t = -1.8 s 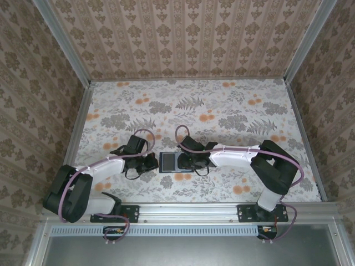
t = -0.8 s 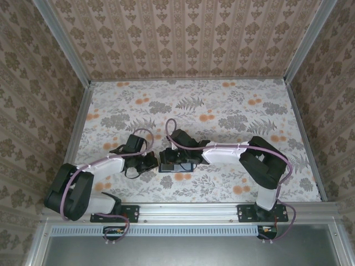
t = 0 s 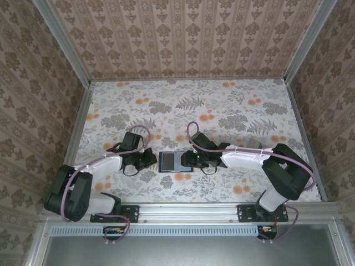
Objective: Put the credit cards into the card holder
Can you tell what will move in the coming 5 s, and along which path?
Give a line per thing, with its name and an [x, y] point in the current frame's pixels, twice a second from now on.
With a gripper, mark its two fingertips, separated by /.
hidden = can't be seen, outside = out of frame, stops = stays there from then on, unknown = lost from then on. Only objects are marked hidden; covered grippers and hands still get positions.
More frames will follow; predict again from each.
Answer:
robot's left gripper: [157, 160]/[157, 160] [158, 162]/[158, 162] [158, 162]/[158, 162] [145, 154]/[147, 152] [147, 150]/[152, 147] [149, 143]/[160, 141] stops
robot's right gripper: [183, 161]/[191, 161] [182, 163]/[189, 163] [180, 161]/[183, 162] [157, 156]/[162, 156] [200, 130]/[212, 132] [252, 140]/[272, 148] [256, 150]/[273, 158] [264, 149]/[277, 156] [260, 146]/[275, 154] [261, 150]/[272, 156] [266, 149]/[274, 153]

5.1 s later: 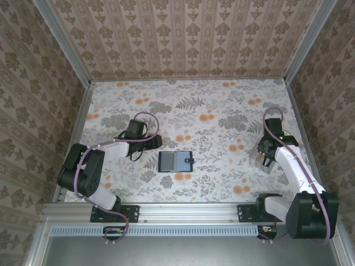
orange credit card: [260, 157] [253, 150] [221, 144] [188, 155] [182, 160] [179, 160] [171, 160] [171, 159] [173, 158] [168, 157] [166, 157]
robot's left gripper: [150, 142]/[161, 140] [151, 141]/[162, 139] [154, 144]/[165, 141] [160, 157]/[166, 156] [164, 159]/[167, 158] [164, 159]/[167, 158] [164, 159]/[165, 158] [160, 161]/[160, 161] [162, 161]/[162, 161] [161, 161]/[161, 161] [159, 160]/[159, 160]
robot's right gripper: [267, 150]/[273, 153] [263, 147]/[263, 148] [221, 138]/[222, 138] [188, 155]/[189, 155] [185, 157]/[185, 158] [186, 157]/[186, 157] [176, 157]/[176, 157] [177, 156]/[178, 156] [180, 156]/[180, 156] [173, 156]/[174, 156] [170, 155]/[171, 155]

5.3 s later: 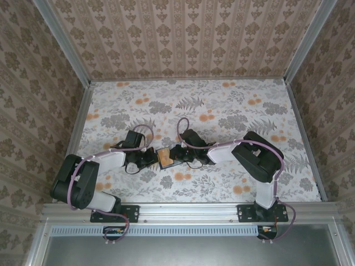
navy blue card holder: [174, 156] [175, 156] [176, 157] [176, 157] [176, 157] [178, 156] [181, 155] [184, 154] [187, 151] [187, 151] [184, 153]
orange credit card: [165, 157] [167, 158] [168, 159] [168, 159] [168, 159] [170, 158] [174, 156] [177, 155] [182, 154] [182, 153] [178, 154]
robot's left gripper: [159, 160]/[159, 160] [152, 159]/[155, 158] [155, 161]/[160, 158] [157, 160]/[160, 158] [158, 160]/[160, 158] [158, 159]/[160, 158] [159, 160]/[163, 158] [160, 159]/[164, 158] [161, 159]/[165, 157] [162, 159]/[166, 157] [166, 157]/[174, 154]
robot's right gripper: [169, 155]/[171, 155] [179, 150]/[186, 149] [186, 153]/[194, 149] [188, 152]/[194, 149] [186, 153]/[195, 148] [190, 149]/[197, 145] [195, 144]/[203, 140] [191, 148]/[201, 142] [197, 144]/[205, 140] [203, 141]/[205, 139] [192, 148]/[193, 147]

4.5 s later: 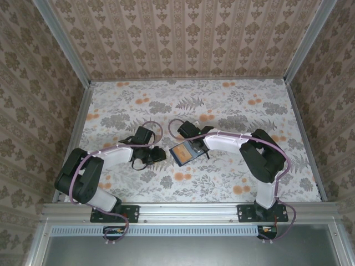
navy blue card holder: [187, 151] [184, 153] [179, 153] [175, 155] stops
orange credit card: [182, 153] [178, 154] [172, 153] hidden hidden hidden hidden hidden hidden hidden hidden
robot's left gripper: [162, 159]/[166, 157] [166, 157]/[174, 154] [167, 152]/[172, 151] [173, 151]/[178, 149] [173, 151]/[179, 149] [173, 152]/[177, 151] stops
robot's right gripper: [203, 141]/[205, 139] [193, 147]/[193, 147] [187, 150]/[187, 150] [179, 151]/[180, 151] [187, 148]/[188, 148] [186, 147]/[189, 148] [186, 147]/[189, 147] [186, 147]/[189, 147] [186, 147]/[189, 147] [187, 146]/[187, 146] [184, 149]/[184, 149]

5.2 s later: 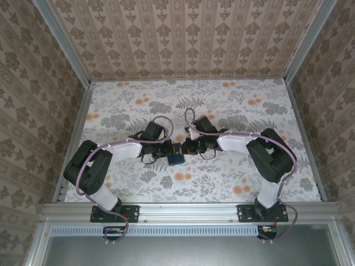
robot's left gripper: [174, 151]/[175, 151] [174, 151]/[175, 151] [174, 153]/[174, 153] [166, 151]/[166, 151] [166, 155]/[166, 155] stops

